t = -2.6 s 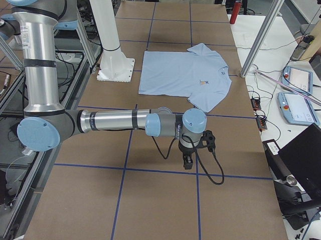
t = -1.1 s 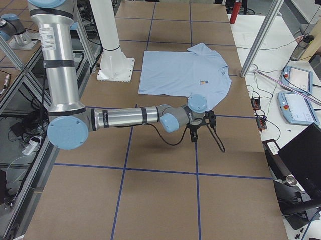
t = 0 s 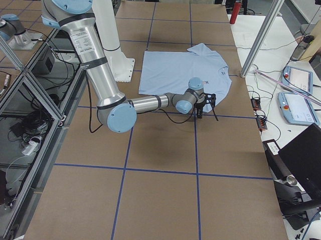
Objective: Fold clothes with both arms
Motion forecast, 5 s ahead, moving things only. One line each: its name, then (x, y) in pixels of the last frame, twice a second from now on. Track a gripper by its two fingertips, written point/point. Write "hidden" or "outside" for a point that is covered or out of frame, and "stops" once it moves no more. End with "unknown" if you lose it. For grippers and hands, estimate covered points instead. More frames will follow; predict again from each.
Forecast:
robot's left gripper: outside outside outside outside outside (184, 7)/(182, 8) (193, 27)/(193, 30) (200, 37)/(202, 42) (200, 42)/(201, 46) (199, 44)/(200, 47) (201, 47)/(201, 47)
robot's right gripper: (202, 109)/(201, 118) (205, 109)/(205, 115) (206, 110)/(206, 110) (205, 88)/(205, 88) (205, 79)/(205, 80) (194, 69)/(193, 77) (183, 67)/(182, 78) (186, 73)/(184, 84) (188, 76)/(185, 87) stops

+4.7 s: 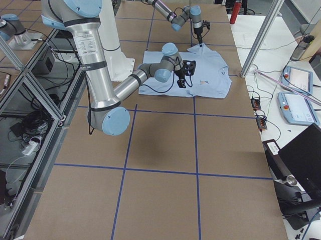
robot's left gripper: (199, 45)/(200, 48) (202, 47)/(202, 47) (203, 52)/(203, 52) (199, 59)/(201, 60) (181, 51)/(185, 52) (172, 45)/(175, 45) (172, 45)/(174, 46) (171, 46)/(174, 46) (163, 47)/(166, 48) (148, 46)/(150, 50) (143, 48)/(145, 52)
robot's right gripper: (188, 76)/(185, 87) (188, 78)/(185, 89) (188, 78)/(185, 89) (188, 79)/(185, 90) (178, 80)/(174, 91) (152, 83)/(147, 93) (144, 87)/(138, 96) (142, 91)/(139, 95) (140, 91)/(140, 91) stops

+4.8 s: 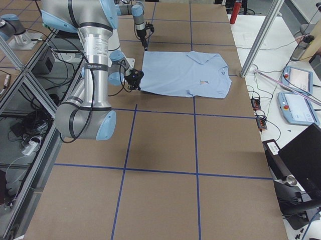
light blue t-shirt: (185, 74) (185, 74) (185, 74) (185, 74) (184, 74) (182, 74) (179, 74) (180, 75) (191, 76) (197, 76) (199, 76)
robot's left gripper: (144, 47)/(146, 51) (144, 49)/(146, 54) (144, 50)/(146, 54) (145, 51)/(146, 54) (145, 52)/(146, 55) (145, 54)/(145, 54) (143, 49)/(143, 49) (146, 39)/(146, 39) (175, 41)/(175, 41) (198, 47)/(198, 47) (206, 50)/(206, 50)
robot's right gripper: (140, 90)/(140, 90) (140, 90)/(140, 90) (140, 90)/(140, 90) (140, 90)/(140, 90) (140, 90)/(140, 90) (140, 90)/(140, 91) (136, 90)/(136, 90) (140, 80)/(139, 80) (174, 81)/(173, 81) (206, 91)/(206, 91) (216, 94)/(216, 94)

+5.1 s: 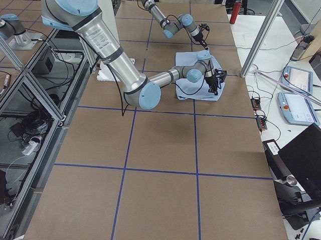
light blue t-shirt: (199, 76) (199, 77) (200, 77) (200, 77) (200, 77) (200, 77) (200, 77) (198, 79) (194, 80) (173, 86) (159, 90)
robot's left gripper: (207, 50)/(207, 50) (207, 51)/(208, 51) (208, 49)/(209, 50) (207, 48)/(208, 49) (205, 47)/(206, 48) (205, 48)/(206, 48) (204, 48)/(206, 48) (204, 48)/(206, 48) (204, 47)/(205, 48) (194, 46)/(195, 46) (180, 49)/(182, 49)
robot's right gripper: (217, 95)/(216, 95) (218, 95)/(218, 95) (214, 98)/(213, 99) (210, 93)/(209, 97) (185, 90)/(180, 98) (178, 93)/(173, 100) (178, 95)/(176, 99) (177, 97)/(177, 97) (169, 95)/(168, 95) (131, 90)/(131, 91) (120, 82)/(117, 87)

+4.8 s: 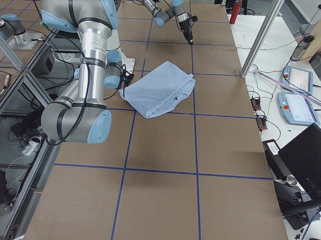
light blue t-shirt: (159, 90) (159, 90) (159, 90) (159, 90) (159, 90) (168, 84) (177, 79) (187, 73) stops
robot's left gripper: (187, 46)/(188, 47) (168, 55)/(171, 56) (162, 61)/(164, 63) (162, 63)/(164, 64) (166, 63)/(166, 63) (180, 56)/(180, 56) (205, 55)/(205, 55) (215, 54)/(216, 55) (205, 48)/(208, 49) (203, 48)/(204, 49) (202, 49)/(204, 50)
robot's right gripper: (119, 86)/(118, 87) (132, 76)/(126, 85) (143, 78)/(135, 88) (143, 80)/(136, 90) (143, 80)/(136, 90) (144, 80)/(136, 90) (146, 77)/(138, 87) (149, 75)/(142, 85) (155, 75)/(152, 85) (159, 75)/(159, 83) (159, 79)/(160, 86)

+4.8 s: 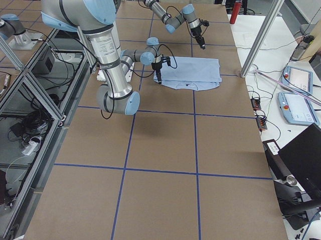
robot's left gripper: (202, 49)/(204, 50) (201, 49)/(203, 50) (201, 49)/(203, 49) (200, 48)/(202, 49) (200, 48)/(202, 49) (200, 48)/(202, 49) (200, 48)/(201, 49) (200, 48)/(201, 49) (200, 48)/(201, 49) (200, 48)/(201, 49) (196, 47)/(198, 48)
robot's right gripper: (159, 77)/(160, 84) (157, 90)/(159, 96) (162, 86)/(164, 92) (163, 76)/(159, 83) (164, 74)/(156, 81) (164, 76)/(157, 81) (164, 77)/(157, 82) (163, 77)/(156, 82) (161, 79)/(157, 82) (159, 81)/(159, 81) (157, 79)/(157, 79)

